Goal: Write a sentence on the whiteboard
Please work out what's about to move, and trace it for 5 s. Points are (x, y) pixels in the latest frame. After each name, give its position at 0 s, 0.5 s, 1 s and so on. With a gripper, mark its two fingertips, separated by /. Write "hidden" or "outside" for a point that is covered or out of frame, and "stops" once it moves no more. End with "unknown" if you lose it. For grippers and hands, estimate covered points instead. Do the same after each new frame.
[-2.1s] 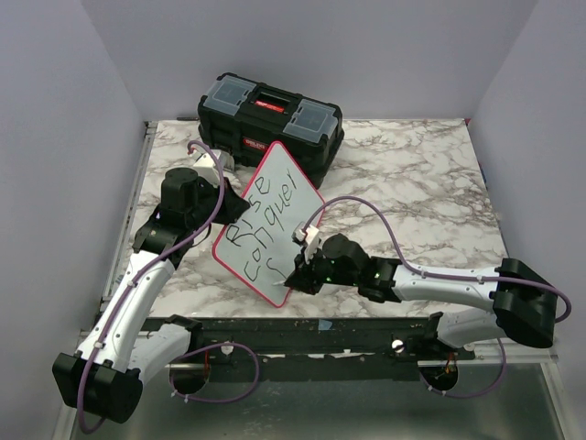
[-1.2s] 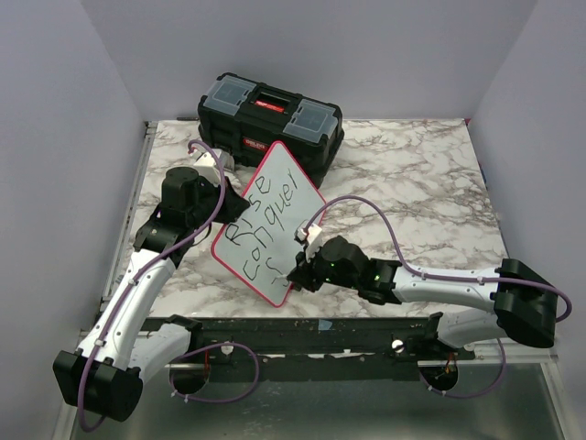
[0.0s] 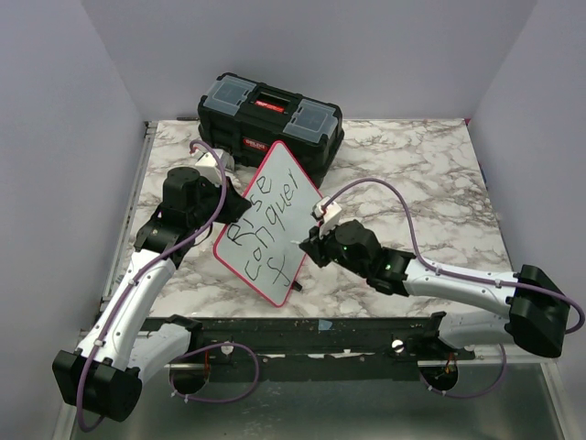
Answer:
white marker: (303, 246) (299, 255) (298, 255) (298, 250) (297, 245) (298, 250) (301, 257) (305, 256) (308, 247) (314, 232) (309, 230)
robot's right gripper: (301, 243)/(303, 242) (296, 251)/(297, 250) (296, 252)/(297, 251) (297, 247)/(298, 245) (295, 243)/(296, 242) (293, 248)/(294, 247) (297, 256)/(298, 254) (302, 253)/(304, 251) (307, 242)/(308, 240) (311, 228)/(313, 228) (305, 227)/(307, 226)

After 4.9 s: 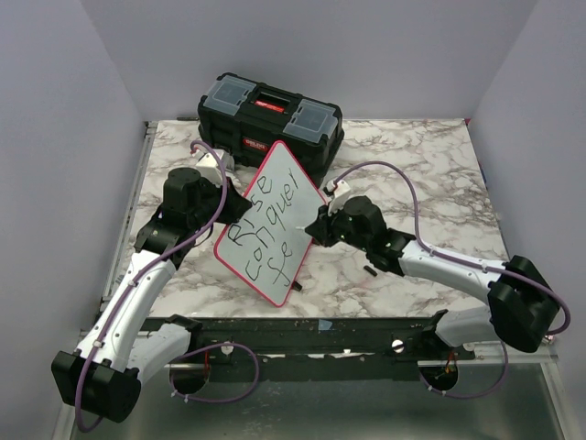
robot's right gripper: (307, 228)/(309, 227) (303, 228)/(304, 227) (300, 230)/(301, 229) (302, 239)/(303, 238) (306, 239)/(307, 238) (303, 229)/(304, 228) (302, 226)/(303, 225) (305, 233)/(307, 232) (308, 236)/(309, 235) (312, 233)/(314, 232) (315, 223)/(317, 222)

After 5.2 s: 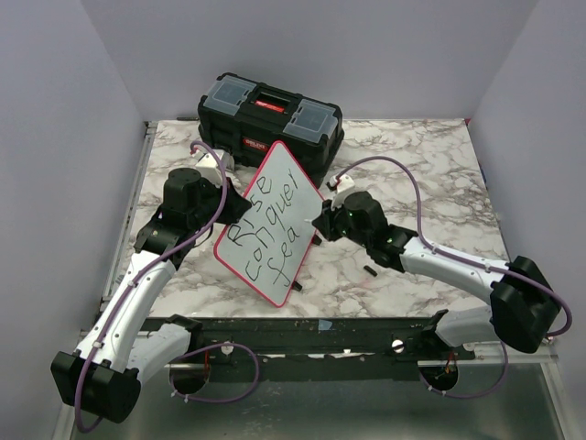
white marker: (316, 223) (313, 218) (310, 219) (307, 217) (308, 221) (313, 228) (313, 229) (310, 224) (309, 218) (309, 210) (314, 200)
robot's right gripper: (314, 220)/(316, 220) (311, 216)/(313, 216) (309, 217)/(310, 217) (304, 214)/(306, 214) (304, 217)/(305, 216) (311, 230)/(312, 229) (311, 229)/(312, 229) (308, 223)/(310, 222) (306, 217)/(308, 216) (306, 209)/(308, 209) (313, 195)/(315, 195)

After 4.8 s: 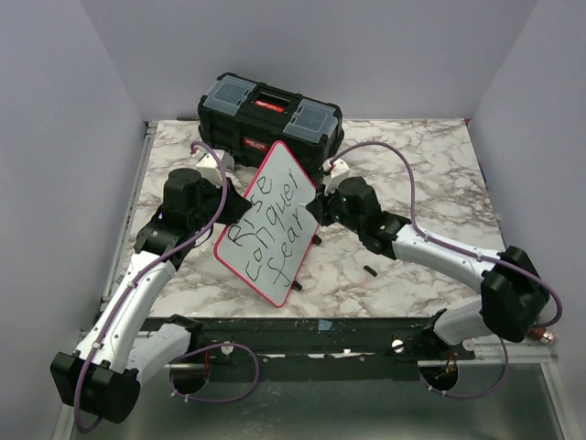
white marker: (309, 206) (320, 193) (323, 191) (319, 196) (317, 201) (317, 207) (319, 210) (321, 209) (322, 207) (324, 215) (323, 222)
robot's right gripper: (309, 205)/(310, 204) (321, 190)/(322, 189) (322, 190)/(324, 189) (318, 194)/(320, 193) (315, 199)/(316, 198) (314, 206)/(315, 205) (315, 213)/(316, 212) (317, 206)/(319, 206) (319, 206)/(320, 206) (321, 214)/(322, 213) (320, 223)/(321, 222)

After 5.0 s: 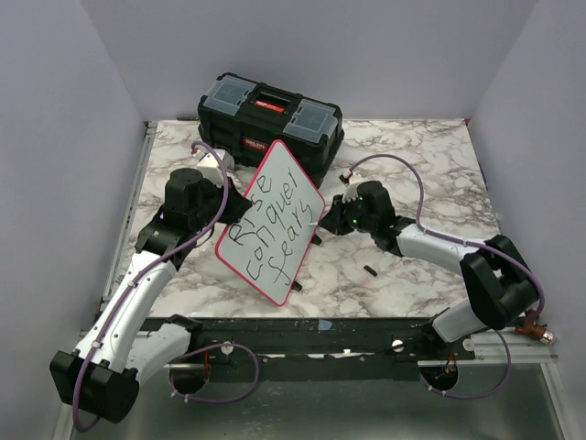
red-framed whiteboard: (271, 224) (272, 225) (271, 226) (270, 228) (273, 232) (277, 236) stops
white marker: (323, 223) (327, 211) (332, 209) (338, 207) (340, 207) (341, 207) (341, 207) (341, 207) (349, 197) (358, 187) (379, 161)
robot's left gripper: (249, 202)/(249, 202) (249, 202)/(250, 202) (251, 204)/(252, 204) (248, 211)/(249, 211) (248, 214)/(249, 214) (247, 225)/(248, 224) (244, 232)/(248, 232) (241, 239)/(250, 238) (228, 230)/(245, 228) (217, 217)/(239, 219) (261, 219)/(280, 229)
robot's right gripper: (319, 223)/(321, 223) (327, 207)/(328, 207) (338, 205)/(339, 205) (338, 205)/(340, 205) (339, 205)/(340, 204) (339, 206)/(340, 206) (339, 206)/(340, 206) (339, 206)/(340, 206) (340, 207)/(341, 207) (349, 195)/(351, 194) (381, 153)/(383, 153)

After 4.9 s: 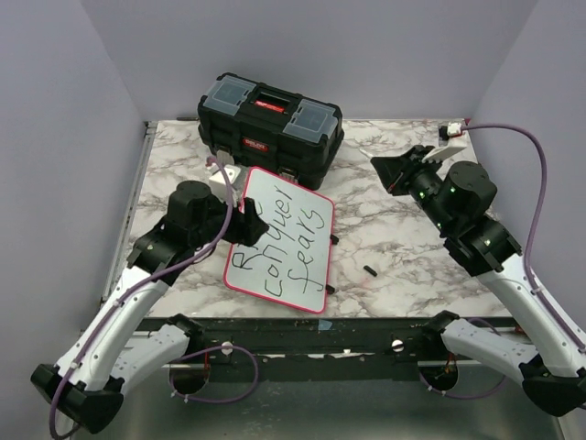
white marker: (375, 162) (391, 155) (413, 144) (415, 144) (415, 146) (417, 147) (415, 151) (414, 152) (402, 151) (360, 174) (336, 210)
black marker cap: (370, 270) (370, 270) (370, 270) (370, 270) (370, 270) (370, 270) hidden (381, 258) hidden (307, 234) (297, 224)
robot's left gripper: (248, 217)/(267, 225) (313, 217)/(326, 236) (358, 231)/(364, 250) (372, 249)/(372, 265) (373, 258)/(372, 272) (372, 262)/(371, 274) (373, 268)/(373, 268) (378, 260)/(378, 261) (356, 246)/(356, 247) (304, 235)/(304, 235) (294, 225)/(294, 225)
robot's right gripper: (375, 158)/(377, 158) (391, 151)/(393, 152) (414, 136)/(416, 136) (414, 139)/(416, 139) (413, 142)/(415, 142) (417, 143)/(418, 143) (414, 145)/(415, 145) (412, 147)/(414, 147) (399, 147)/(401, 147) (358, 171)/(359, 170) (333, 209)/(334, 208)

